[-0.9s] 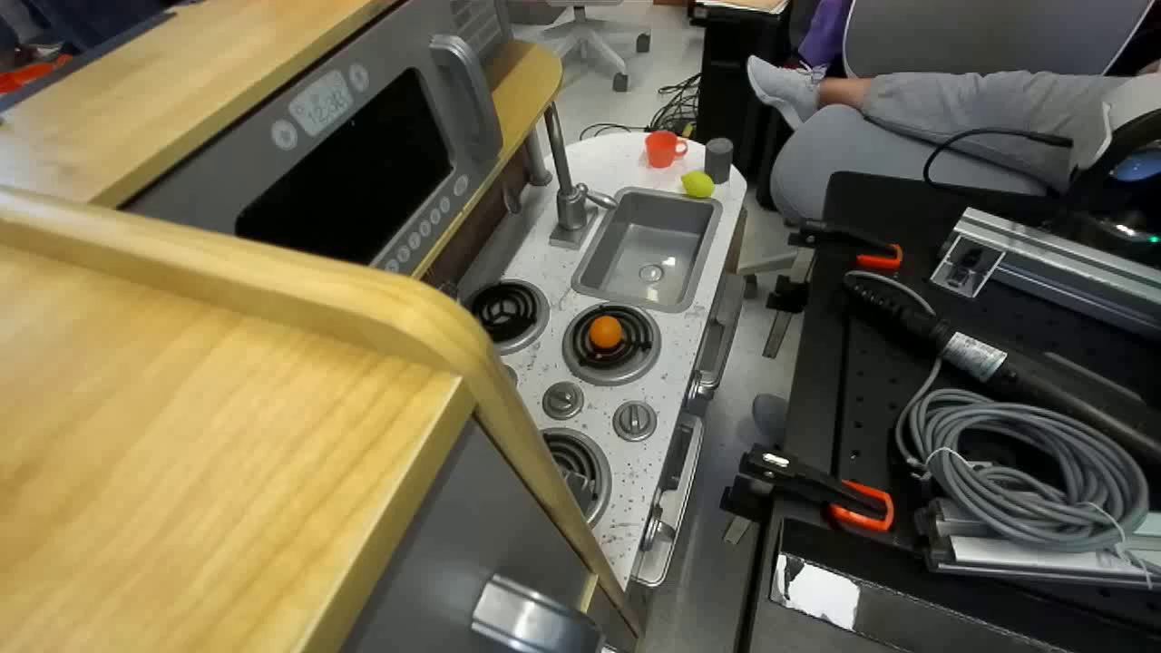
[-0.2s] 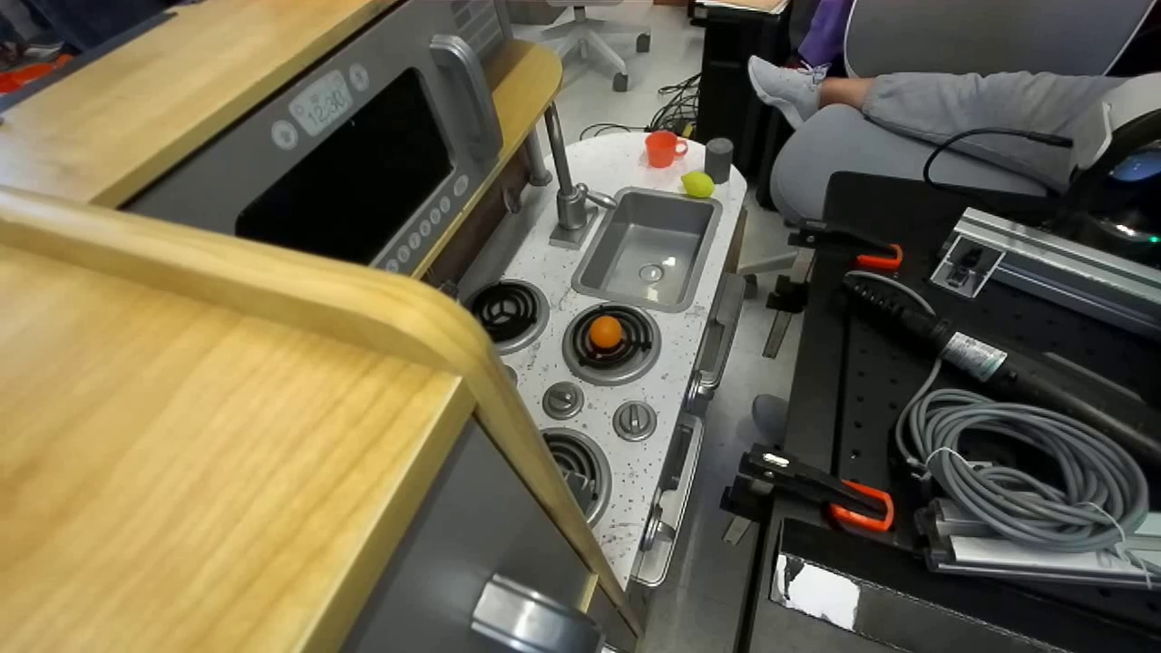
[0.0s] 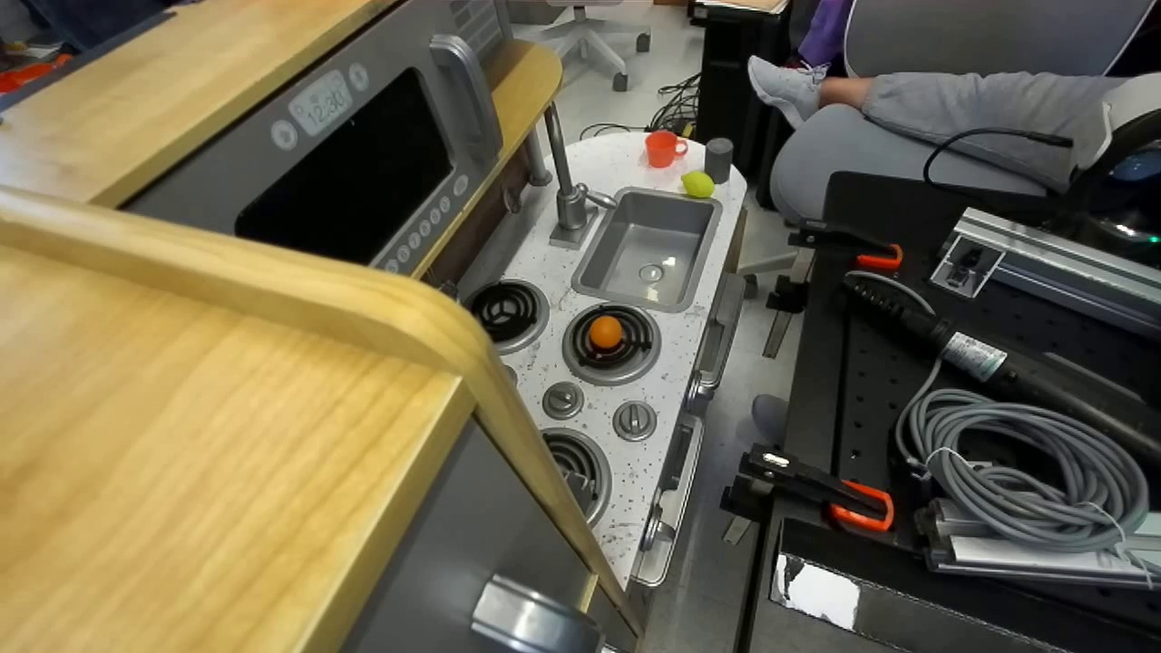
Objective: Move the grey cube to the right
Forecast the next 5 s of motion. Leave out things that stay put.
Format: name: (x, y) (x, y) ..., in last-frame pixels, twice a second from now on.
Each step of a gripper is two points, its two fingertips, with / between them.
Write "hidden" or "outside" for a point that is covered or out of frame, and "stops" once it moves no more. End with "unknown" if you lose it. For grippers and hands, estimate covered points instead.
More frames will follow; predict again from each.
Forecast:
gripper: outside outside outside outside outside (823, 49)/(810, 86) (787, 109)/(773, 144) (770, 109)/(753, 142) (741, 117)/(724, 148) (731, 121)/(713, 151) (727, 141)/(710, 168)

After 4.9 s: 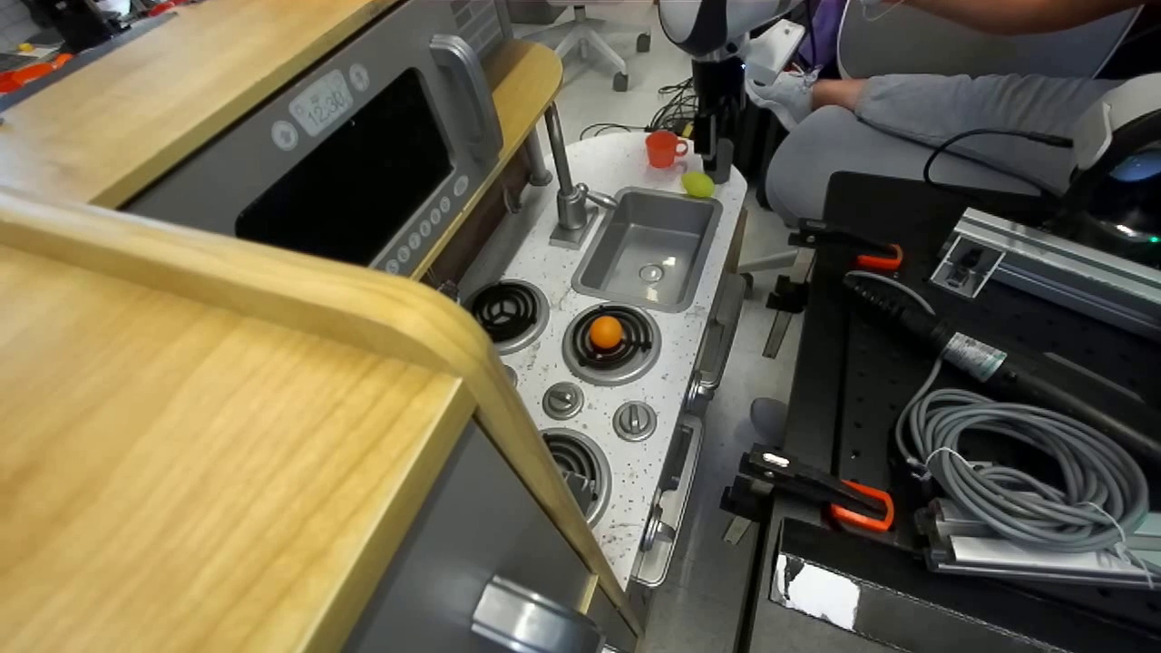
grey cup: (718, 160) (718, 156) (715, 142) (708, 123) (712, 130) (717, 138) (718, 142) (713, 145) (708, 148) stops
gripper: (730, 138)/(712, 167) (717, 144)/(708, 159) (710, 130)/(704, 140) (705, 111)/(698, 119) (701, 107)/(692, 115) (717, 129)/(709, 136) (716, 131)/(708, 138) (702, 137)/(693, 143) (706, 125)/(684, 139) (701, 51)/(671, 72) outside/(682, 8)

